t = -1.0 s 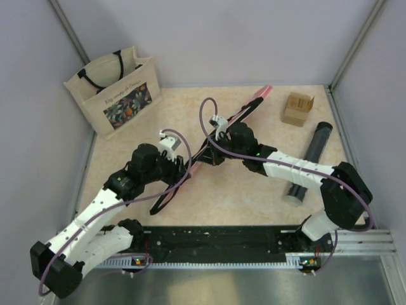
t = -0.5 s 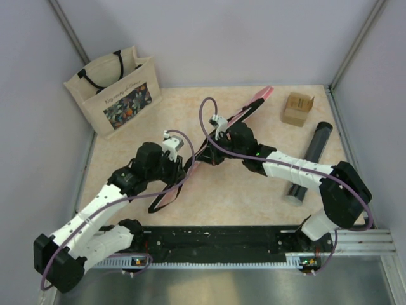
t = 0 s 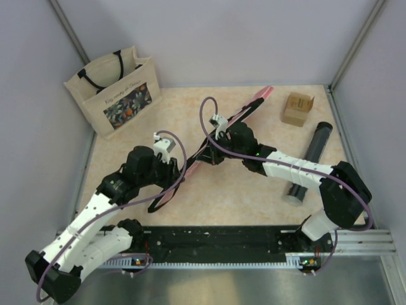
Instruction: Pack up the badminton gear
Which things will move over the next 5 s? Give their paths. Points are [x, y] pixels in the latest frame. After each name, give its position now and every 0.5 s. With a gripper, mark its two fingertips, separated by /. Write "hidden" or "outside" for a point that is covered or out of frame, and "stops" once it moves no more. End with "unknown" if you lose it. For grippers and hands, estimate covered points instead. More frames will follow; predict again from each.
pink racket bag: [214, 146] [214, 144] [215, 142] [222, 138] [224, 134] [218, 136] [220, 135] [232, 136] stops
robot's left gripper: [177, 176]/[184, 179] [175, 185]/[182, 186] [175, 179]/[175, 179] [150, 169]/[157, 166] [144, 175]/[153, 164] [156, 198]/[163, 182] [164, 196]/[169, 185] [163, 187]/[167, 178] [161, 194]/[168, 182] [165, 197]/[171, 187] [168, 194]/[172, 187]
robot's right gripper: [197, 157]/[197, 157] [198, 156]/[198, 156] [199, 154]/[199, 154] [205, 152]/[205, 152] [209, 146]/[209, 146] [207, 142]/[207, 142] [201, 148]/[202, 148] [189, 161]/[190, 161] [223, 166]/[227, 165] [224, 173]/[232, 169] [225, 170]/[233, 165]

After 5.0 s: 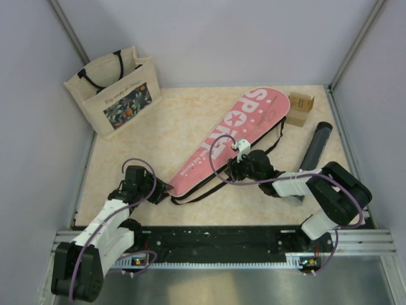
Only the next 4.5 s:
pink racket bag: [235, 137] [235, 136] [237, 134] [235, 133] [232, 133] [225, 131] stops
robot's left gripper: [168, 194]/[172, 187] [169, 193]/[172, 187] [172, 188]/[172, 188] [170, 186]/[170, 186] [166, 184]/[166, 184] [159, 182]/[159, 182] [154, 181]/[154, 181] [149, 178]/[154, 164] [153, 156]/[170, 149] [159, 153]/[175, 157]
robot's right gripper: [225, 170]/[233, 165] [224, 168]/[227, 166] [213, 176]/[213, 176] [184, 194]/[184, 194] [176, 196]/[176, 196] [169, 194]/[169, 194] [162, 193]/[164, 191] [175, 181]/[191, 170] [211, 158]/[234, 154] [245, 155]/[269, 156]

